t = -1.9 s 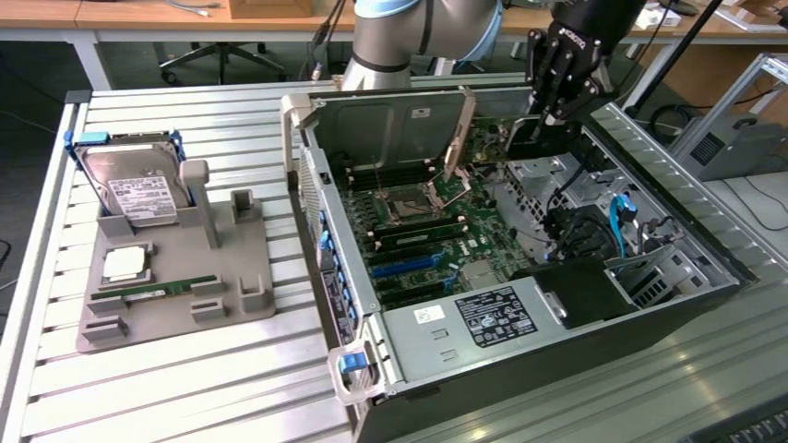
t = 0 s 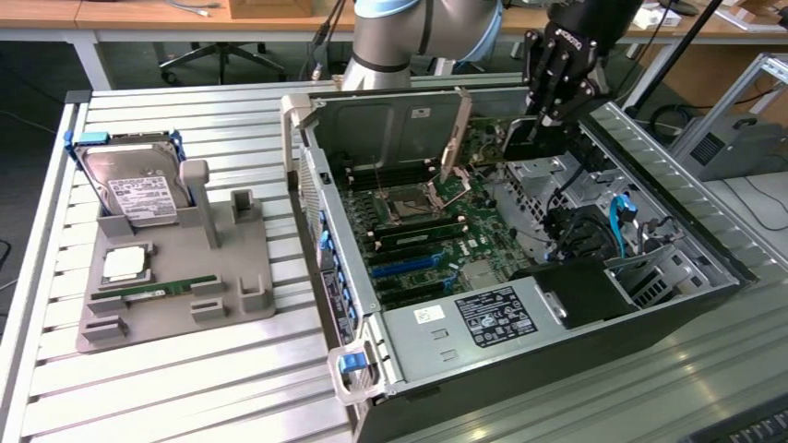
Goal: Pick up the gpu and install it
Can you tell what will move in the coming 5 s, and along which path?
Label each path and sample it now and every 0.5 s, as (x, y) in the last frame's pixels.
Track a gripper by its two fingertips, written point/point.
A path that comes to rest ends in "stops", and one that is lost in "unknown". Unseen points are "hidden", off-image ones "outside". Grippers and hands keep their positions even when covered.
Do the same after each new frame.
graphics card with metal bracket: (508, 138) (497, 140) (497, 141) (498, 143) (500, 145) (496, 149) (494, 151) (492, 153) (489, 157) stops
gripper: (530, 125)/(537, 134) (521, 126)/(528, 135) (519, 127)/(526, 136) (522, 130)/(529, 139) (522, 131)/(529, 140) (519, 135)/(526, 144) (518, 136)/(525, 146) (516, 138)/(523, 148) (512, 143)/(518, 153) stops

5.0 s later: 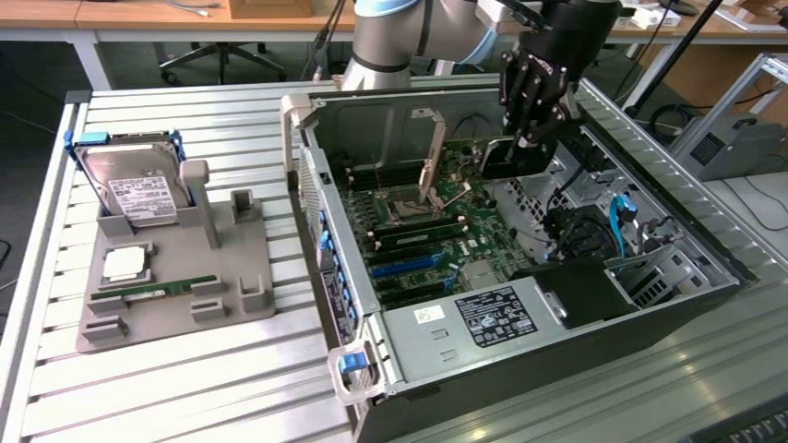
graphics card with metal bracket: (485, 160) (483, 160) (482, 161) (480, 163) (478, 166) (475, 170) (473, 174) (470, 176) (469, 178) stops
gripper: (508, 145)/(515, 154) (507, 145)/(513, 154) (505, 145)/(512, 154) (503, 146)/(510, 155) (500, 150)/(506, 160) (497, 155)/(503, 164) (495, 157)/(501, 167) (494, 161)/(500, 170) stops

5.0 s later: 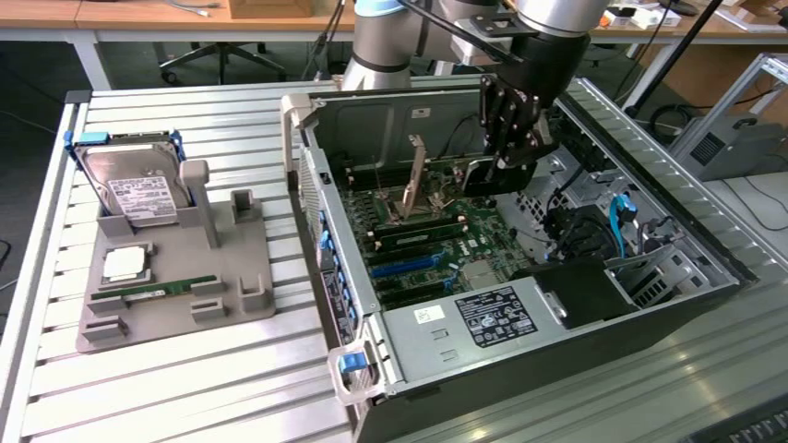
graphics card with metal bracket: (465, 181) (459, 183) (458, 186) (457, 190) (456, 193) (454, 196) (451, 200) (449, 203) (447, 207) stops
gripper: (490, 164)/(496, 174) (482, 166)/(488, 176) (480, 168)/(486, 177) (483, 172)/(488, 182) (481, 176)/(487, 186) (478, 181)/(483, 191) (476, 184)/(481, 194) (474, 188)/(479, 198) (471, 192)/(476, 202) stops

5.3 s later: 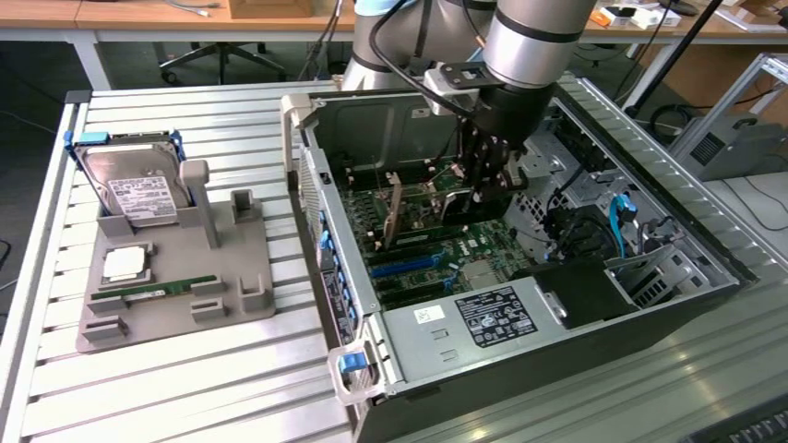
graphics card with metal bracket: (443, 212) (441, 215) (439, 218) (437, 220) (433, 225) (433, 225) (432, 227) (428, 230) (427, 232) stops
gripper: (467, 195)/(472, 205) (466, 198)/(471, 208) (463, 203)/(468, 213) (461, 206)/(466, 216) (457, 209)/(462, 220) (456, 210)/(461, 220) (455, 212)/(460, 222) (453, 214)/(457, 224) (450, 214)/(455, 225) stops

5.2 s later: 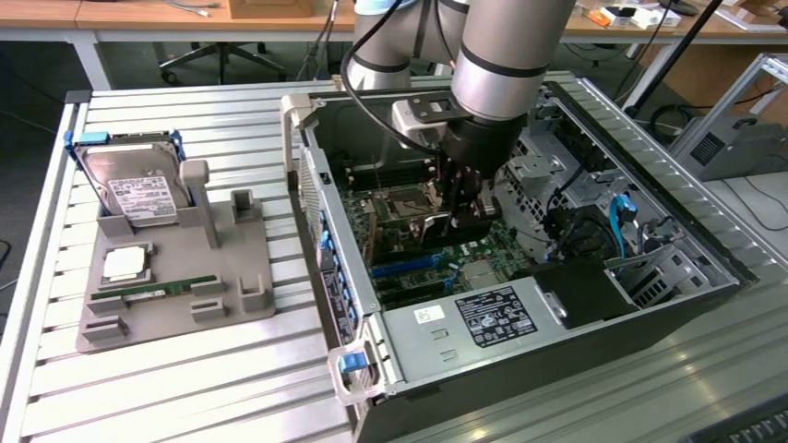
graphics card with metal bracket: (422, 235) (420, 236) (418, 238) (417, 240) (415, 242) (414, 244) (412, 244) stops
gripper: (447, 218)/(452, 229) (444, 220)/(449, 230) (443, 221)/(448, 231) (440, 225)/(444, 235) (439, 227)/(443, 237) (438, 229)/(442, 239) (436, 229)/(441, 240) stops

